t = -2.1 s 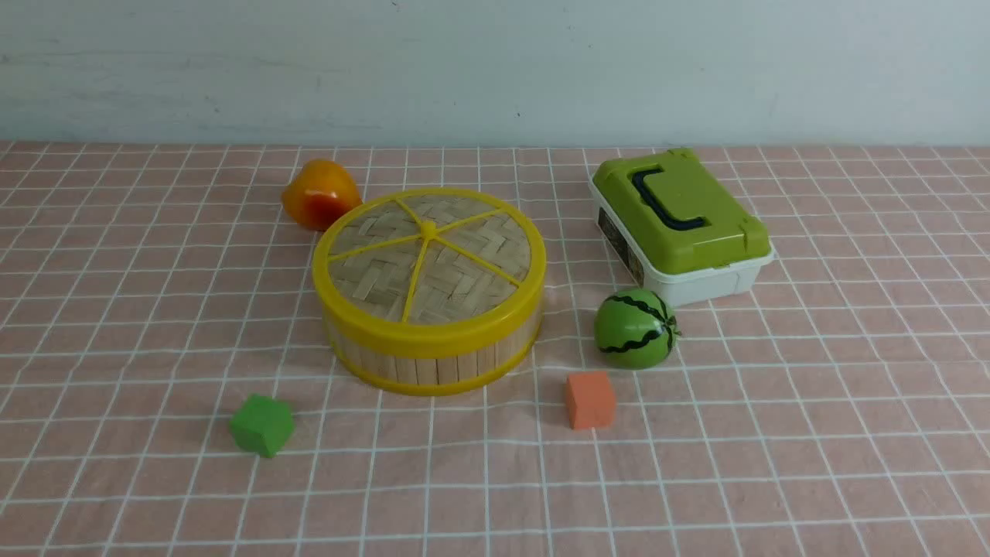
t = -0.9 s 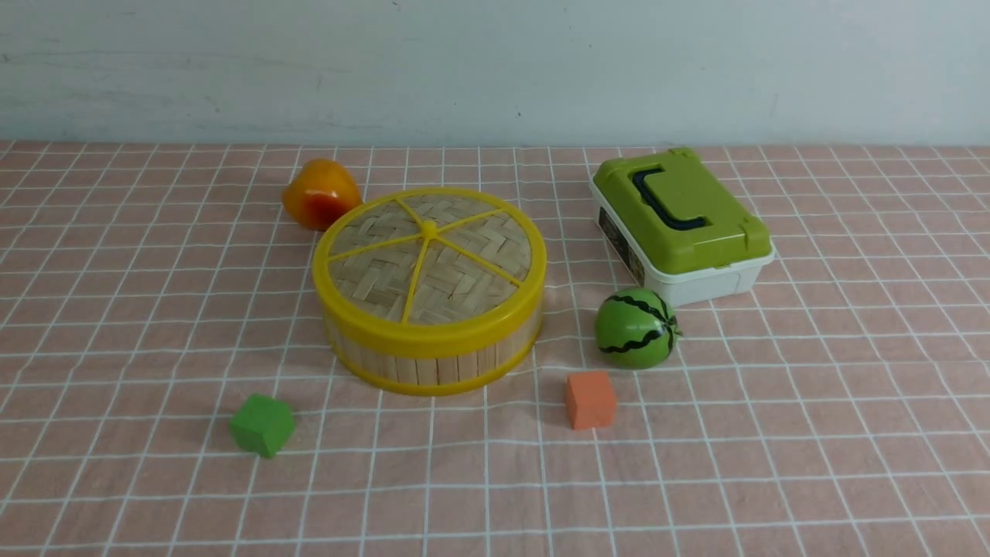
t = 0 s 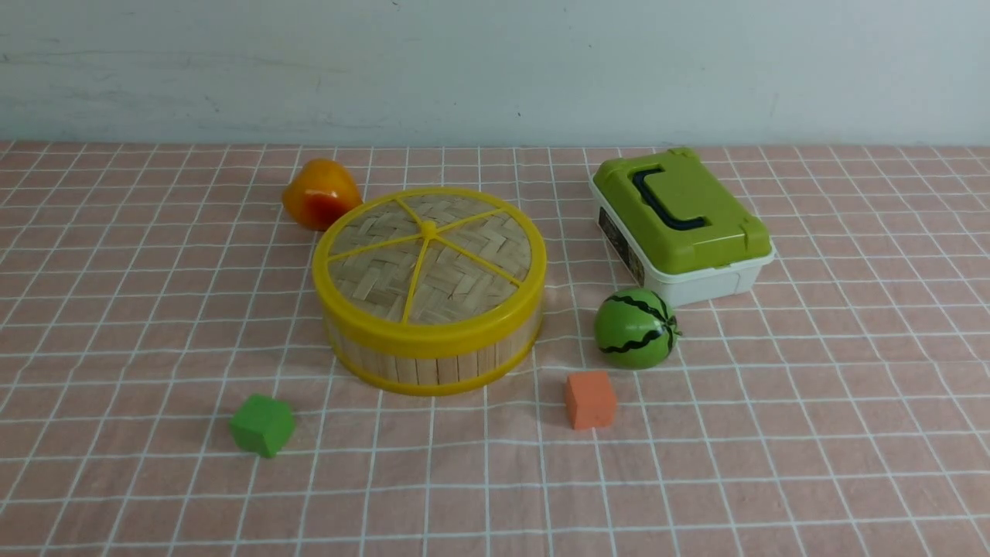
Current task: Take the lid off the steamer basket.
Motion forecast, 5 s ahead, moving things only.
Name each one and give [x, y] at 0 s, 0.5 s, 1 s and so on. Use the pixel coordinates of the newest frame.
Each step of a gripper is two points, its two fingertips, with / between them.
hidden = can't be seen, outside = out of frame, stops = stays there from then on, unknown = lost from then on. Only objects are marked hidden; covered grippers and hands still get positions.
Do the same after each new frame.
yellow-rimmed woven steamer lid: [430, 269] [430, 269] [430, 269] [430, 269] [430, 269] [430, 269] [430, 269] [432, 257] [388, 212] [195, 141] [170, 287]
robot's left gripper: outside outside [17, 293]/[34, 284] [310, 311]/[327, 310] [406, 208]/[438, 212] [413, 207]/[446, 214] [422, 225]/[455, 232] [434, 227]/[446, 229] [414, 136]/[428, 137] [150, 100]/[168, 103] [166, 247]/[181, 246]

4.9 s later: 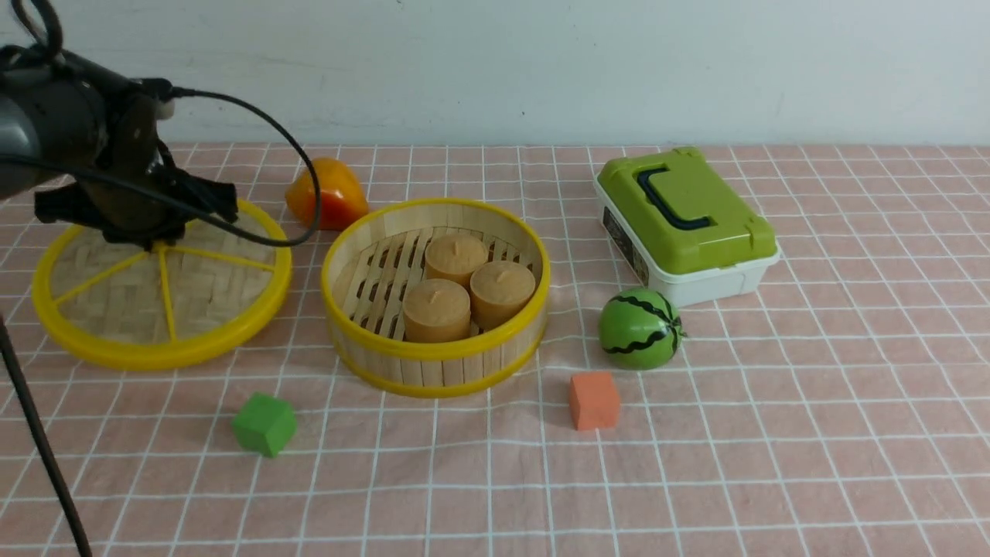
yellow-rimmed woven steamer lid: [162, 283] [201, 301] [208, 309] stops
robot's left gripper: [151, 233]/[166, 232] [192, 257]/[208, 255] [168, 213]/[191, 210] outside [102, 234]/[102, 234] [122, 361]/[122, 361] outside outside outside stops

